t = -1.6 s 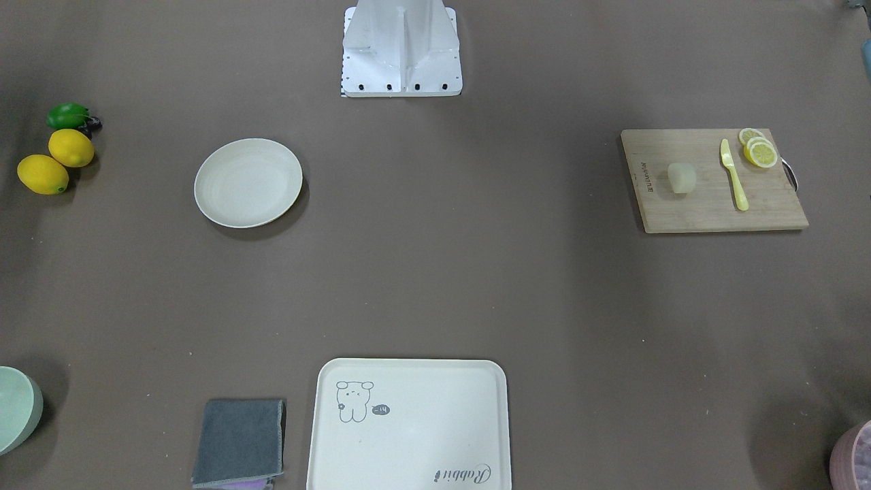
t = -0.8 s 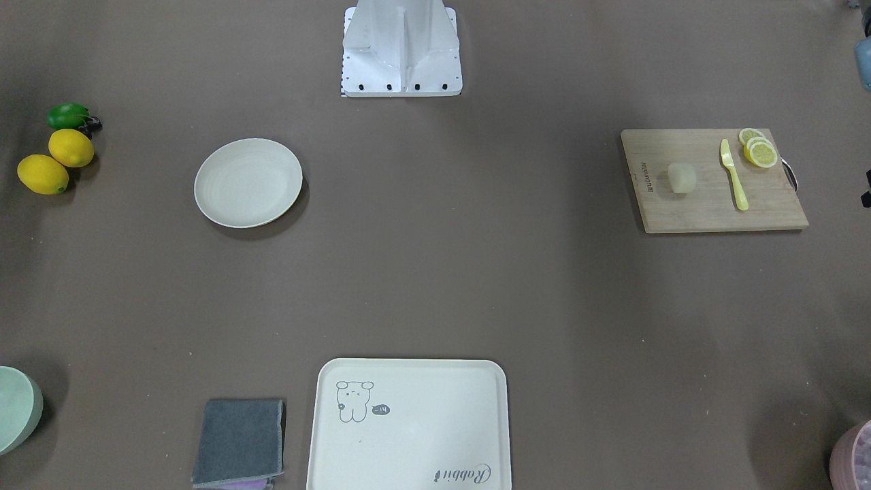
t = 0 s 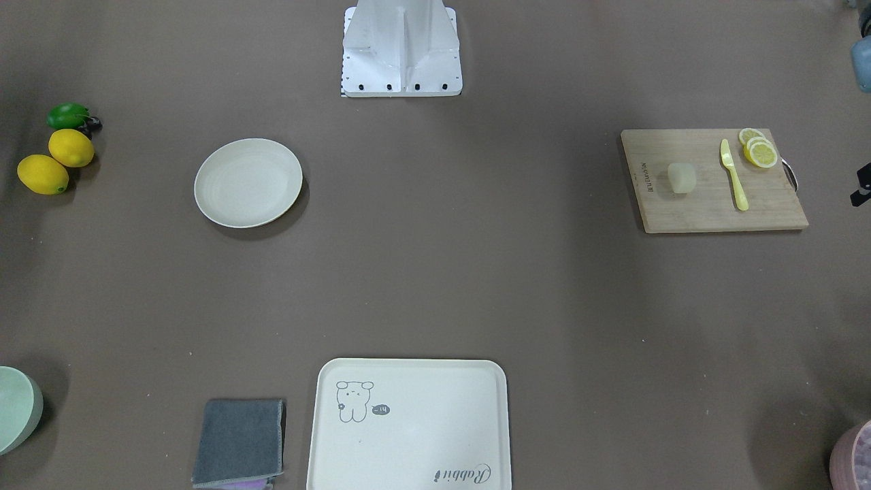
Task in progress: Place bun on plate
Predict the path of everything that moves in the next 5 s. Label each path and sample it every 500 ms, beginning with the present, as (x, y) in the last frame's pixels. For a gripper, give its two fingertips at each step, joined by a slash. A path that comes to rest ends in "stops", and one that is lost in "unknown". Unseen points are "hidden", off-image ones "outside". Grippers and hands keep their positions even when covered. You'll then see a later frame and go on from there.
round white plate: (248, 182) (248, 182) (248, 182) (248, 182) (248, 182) (248, 182) (251, 182) (262, 181) (274, 180) (308, 189) (347, 201)
robot's left gripper: outside/(856, 202) outside/(852, 201) outside/(853, 204) outside/(837, 210) (870, 226)/(815, 219) (825, 229)/(773, 224) (783, 223)/(734, 220) (746, 217)/(701, 215) (725, 200)/(684, 202) (714, 184)/(677, 188) (692, 181)/(660, 185)
robot's right gripper: outside outside outside outside (76, 203)/(28, 220) (169, 201)/(126, 214) (213, 192)/(178, 202) (218, 189)/(201, 194) (223, 189)/(221, 190) (271, 186)/(270, 186) (310, 201)/(308, 202)

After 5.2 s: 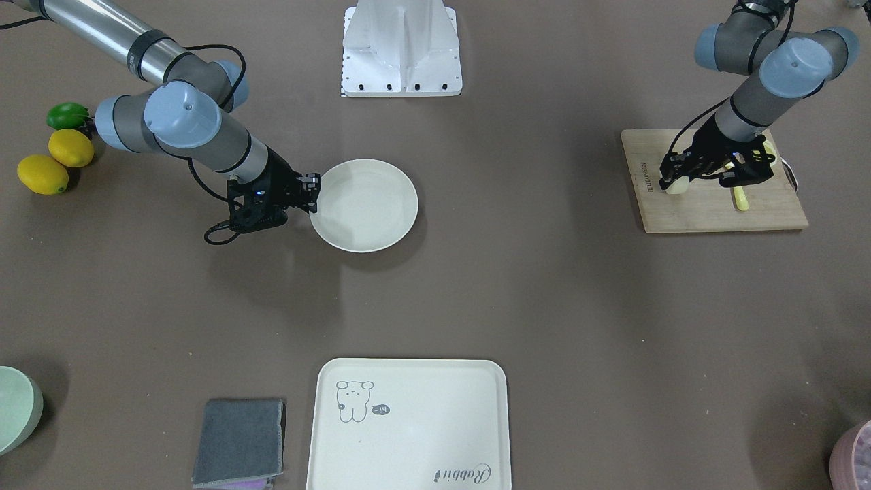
pale bun: (676, 180) (644, 185) (612, 191) (547, 193) (474, 195) (406, 197) (400, 204) stops
round white plate: (363, 206) (374, 211) (384, 217) stops
robot's left gripper: (684, 183)/(661, 185) (668, 182)/(657, 183) (595, 197)/(586, 198) (497, 190)/(486, 193) (441, 191)/(429, 195) (410, 201)/(395, 205) (409, 208)/(386, 215) (451, 221)/(408, 230) (622, 250)/(570, 249) (845, 236)/(786, 224) outside/(868, 201)
robot's right gripper: (317, 210)/(315, 211) (332, 222)/(330, 222) (341, 221)/(339, 222) (350, 220)/(336, 224) (310, 216)/(268, 226) (216, 213)/(174, 224) (148, 205)/(105, 217) (119, 205)/(76, 217) (53, 230)/(4, 243) outside outside

